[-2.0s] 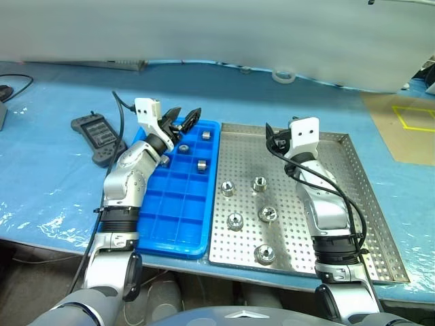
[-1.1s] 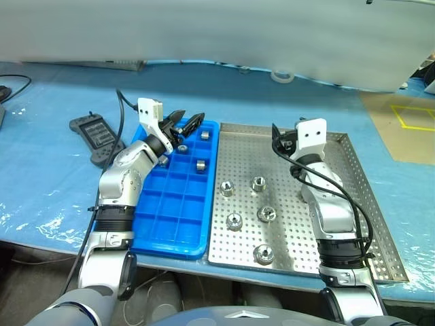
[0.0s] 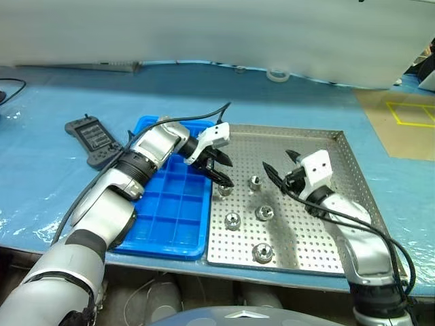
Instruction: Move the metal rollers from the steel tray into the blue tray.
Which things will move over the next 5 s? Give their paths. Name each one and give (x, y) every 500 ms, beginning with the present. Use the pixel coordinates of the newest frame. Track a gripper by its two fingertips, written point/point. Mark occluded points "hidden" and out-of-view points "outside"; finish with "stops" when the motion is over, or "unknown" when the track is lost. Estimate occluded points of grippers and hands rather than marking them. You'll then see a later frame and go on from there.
metal roller: (225, 188) (219, 185) (210, 185) (207, 183) (204, 180) hidden hidden hidden hidden hidden (150, 175)
metal roller: (256, 183) (250, 181) (241, 179) (236, 178) (232, 177) (235, 177) (242, 179) (259, 184) (275, 188) (272, 187) (272, 187)
metal roller: hidden (299, 188) (291, 185) (286, 182) (280, 179) hidden hidden hidden hidden hidden hidden
metal roller: (264, 213) (260, 211) (251, 208) (248, 206) (244, 204) (247, 205) (254, 206) (268, 213) (281, 219) stops
metal roller: (232, 221) (228, 219) (222, 219) (219, 219) (215, 218) (218, 218) (224, 219) (236, 220) (248, 223) stops
metal roller: (262, 253) (259, 250) (253, 247) (250, 245) (248, 243) (250, 244) (255, 246) (266, 252) (276, 259) stops
left gripper: (232, 166)/(234, 186) (230, 179)/(229, 199) (224, 180)/(221, 199) (218, 179)/(215, 195) (213, 179)/(210, 190) (207, 167)/(207, 177) (201, 147)/(205, 157) (187, 150)/(191, 158) (168, 158)/(174, 161) (161, 160)/(167, 163) (160, 154)/(174, 160)
right gripper: (262, 162)/(285, 150) (272, 173)/(298, 165) (274, 175)/(300, 167) (270, 175)/(296, 166) (266, 174)/(292, 166) (256, 169)/(280, 158) (239, 162)/(260, 147) (219, 161)/(234, 140) (205, 168)/(212, 142) (209, 164)/(217, 139) (212, 166)/(222, 141)

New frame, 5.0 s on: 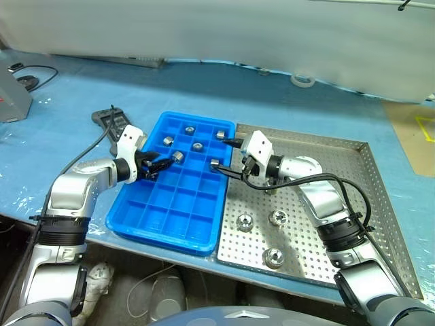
metal roller: (150, 175) (148, 176) (148, 176) (148, 176) (131, 187) (108, 204) (89, 217) (90, 216) (90, 216) (90, 216) hidden
metal roller: (272, 187) (269, 185) (269, 185) (268, 185) (253, 184) (234, 179) (218, 176) (217, 175) (217, 175) (215, 173) (205, 146)
metal roller: hidden hidden hidden hidden hidden hidden (263, 171) (263, 171) (263, 171) (263, 171) (277, 177)
metal roller: (278, 218) (276, 217) (276, 217) (275, 217) (264, 213) (246, 207) (232, 202) (232, 201) (232, 201) (232, 200) (244, 204)
metal roller: (245, 223) (243, 222) (242, 222) (242, 223) (232, 222) (217, 220) (205, 219) (205, 219) (205, 219) (205, 218) (216, 220)
metal roller: (273, 258) (272, 257) (272, 257) (271, 257) (262, 252) (250, 245) (240, 240) (240, 238) (240, 238) (240, 238) (249, 243)
left gripper: (160, 154)/(174, 160) (152, 155)/(171, 165) (166, 134)/(181, 147) (181, 113)/(192, 129) (211, 129)/(220, 147) (225, 140)/(232, 159) (229, 148)/(236, 168) (224, 162)/(228, 183) (228, 170)/(229, 185) (224, 169)/(226, 181) (215, 139)/(220, 150)
right gripper: (212, 166)/(222, 141) (215, 165)/(226, 141) (219, 163)/(232, 141) (223, 161)/(237, 140) (253, 164)/(274, 147) (278, 172)/(304, 158) (297, 179)/(328, 167) (293, 176)/(323, 164) (290, 176)/(319, 164) (288, 175)/(317, 163) (254, 152)/(276, 134)

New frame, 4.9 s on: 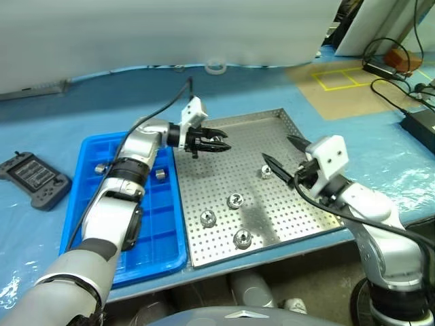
metal roller: hidden (143, 183) (162, 171) (160, 170) (160, 170) (146, 176) (125, 191) (103, 205) (88, 221) (80, 229) (81, 228)
metal roller: (216, 141) (158, 163) (141, 198) (128, 203) (141, 208) (130, 215) (113, 234) (97, 253) (84, 270) hidden hidden
metal roller: (266, 172) (318, 199) hidden hidden hidden (318, 201) (297, 188) (275, 176) (261, 170) (257, 173) (259, 166)
metal roller: (235, 201) (279, 217) (287, 222) (283, 222) (283, 221) (273, 217) (258, 210) (242, 203) (231, 201) (225, 200) (226, 200)
metal roller: (208, 219) (246, 223) (253, 225) (249, 225) (249, 223) (240, 222) (227, 220) (213, 219) (205, 220) (200, 221) (201, 221)
metal roller: (242, 239) (276, 257) (281, 262) (277, 262) (276, 261) (268, 257) (258, 249) (247, 242) (239, 238) stops
left gripper: (228, 136)/(231, 147) (165, 153)/(175, 163) (147, 185)/(158, 195) (134, 190)/(144, 200) (137, 153)/(157, 171) (211, 153)/(220, 174) (240, 158)/(249, 179) (268, 163)/(279, 183) (260, 162)/(273, 180) (257, 167)/(264, 179) (260, 161)/(268, 173)
right gripper: (262, 153)/(287, 136) (222, 149)/(234, 126) (203, 168)/(207, 143) (203, 171)/(209, 146) (207, 169)/(215, 143) (249, 156)/(266, 137) (284, 159)/(311, 145) (319, 162)/(355, 153) (317, 167)/(353, 159) (315, 175)/(350, 167) (307, 164)/(341, 156)

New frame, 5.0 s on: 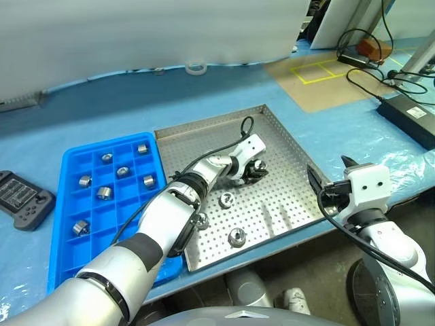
metal roller: (81, 228) hidden (173, 173) (170, 170) (157, 169) (154, 171) hidden hidden hidden hidden (138, 179)
metal roller: hidden hidden (156, 209) (155, 206) hidden hidden (139, 208) hidden (128, 218) (127, 218) (125, 220)
metal roller: (259, 166) (217, 138) (175, 166) (161, 194) (171, 181) (166, 192) (164, 195) (153, 201) (152, 203) stops
metal roller: (226, 200) (243, 203) (279, 218) (294, 224) (283, 222) (280, 220) (281, 220) (271, 215) (271, 214) (270, 213) (257, 178)
metal roller: (201, 221) (215, 220) (246, 225) (259, 226) (248, 225) (246, 223) (247, 223) (238, 221) stops
metal roller: (237, 237) (249, 242) (278, 258) (287, 264) (275, 262) (273, 260) (274, 260) (266, 255) stops
left gripper: (260, 161)/(268, 173) (220, 133)/(229, 144) (178, 159)/(188, 172) (163, 187)/(174, 200) (172, 173)/(184, 184) (169, 173)/(185, 190) (182, 168)/(196, 189) (218, 162)/(229, 182) (223, 162)/(233, 182) (211, 161)/(216, 184) (186, 145)/(190, 173)
right gripper: (307, 164)/(341, 156) (274, 148)/(298, 133) (232, 150)/(246, 129) (211, 161)/(220, 137) (214, 162)/(224, 139) (219, 160)/(230, 137) (234, 171)/(246, 149) (250, 205)/(260, 182) (254, 217)/(265, 194) (260, 218)/(267, 203) (247, 185)/(254, 170)

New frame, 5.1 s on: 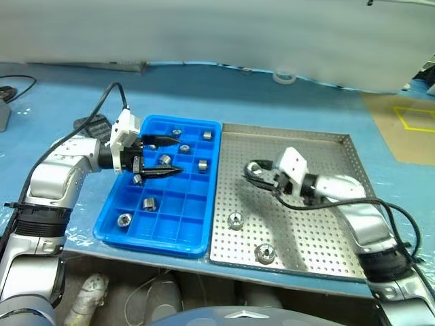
metal roller: (138, 179) (148, 177) (160, 171) (158, 171) (148, 176) (139, 179) (138, 180) (139, 180) (159, 172) (181, 166) (176, 166)
metal roller: (124, 220) (132, 216) (142, 208) (141, 209) (132, 214) (125, 220) (124, 220) (124, 220) (141, 209) (161, 200) (156, 201)
metal roller: (150, 204) (158, 202) (167, 196) (166, 197) (158, 200) (150, 204) (150, 204) (150, 204) (167, 197) (186, 190) (181, 191)
metal roller: (254, 170) (215, 164) (196, 173) (196, 180) (187, 182) (179, 184) (179, 184) (179, 183) (197, 180) hidden (211, 178)
metal roller: (235, 221) (243, 224) (249, 225) (249, 225) (242, 223) (236, 221) (230, 202) (223, 172) (193, 194) (185, 210) (196, 217)
metal roller: (265, 254) (271, 260) (277, 262) (275, 263) (270, 258) (265, 255) (265, 255) (265, 256) (277, 265) (290, 274) (285, 272)
left gripper: (181, 141)/(184, 170) (151, 142)/(164, 165) (133, 145)/(153, 165) (167, 143)/(179, 165) (189, 148)/(198, 172) (199, 152)/(206, 174) (190, 149)/(197, 171) (171, 145)/(179, 166) (141, 170)/(157, 190) (132, 176)/(152, 196) (148, 158)/(164, 181)
right gripper: (243, 177)/(250, 161) (207, 173)/(211, 156) (186, 180)/(190, 165) (217, 175)/(221, 153) (227, 200)/(234, 178) (226, 226)/(233, 205) (221, 212)/(226, 192) (215, 181)/(220, 163) (188, 204)/(190, 185) (181, 221)/(183, 200) (195, 219)/(193, 192)

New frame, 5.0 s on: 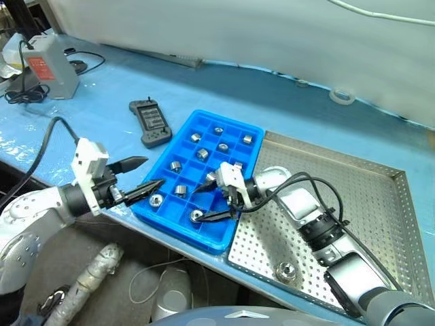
metal roller: (156, 201) (138, 212) (121, 223) stops
metal roller: (181, 191) (164, 198) (147, 205) (148, 205) stops
metal roller: (211, 178) (194, 181) (176, 185) (177, 184) stops
metal roller: (196, 217) (181, 220) (165, 226) stops
metal roller: (285, 272) (274, 263) (263, 254) (261, 256) (258, 259) (242, 243) (230, 230) (229, 231) (229, 230) (230, 216) (231, 189)
left gripper: (148, 158)/(164, 181) (186, 155)/(198, 178) (224, 154)/(230, 177) (216, 164)/(223, 187) (211, 171)/(217, 194) (212, 169)/(220, 192) (213, 167)/(222, 190) (204, 165)/(213, 187) (201, 163)/(209, 185) (197, 158)/(205, 180) (188, 151)/(196, 173)
right gripper: (195, 219)/(193, 192) (232, 228)/(235, 200) (271, 251)/(278, 222) (264, 252)/(271, 223) (256, 252)/(262, 221) (252, 243)/(259, 214) (251, 237)/(257, 210) (236, 245)/(238, 215) (226, 243)/(227, 217) (224, 227)/(226, 207) (224, 199)/(227, 180)

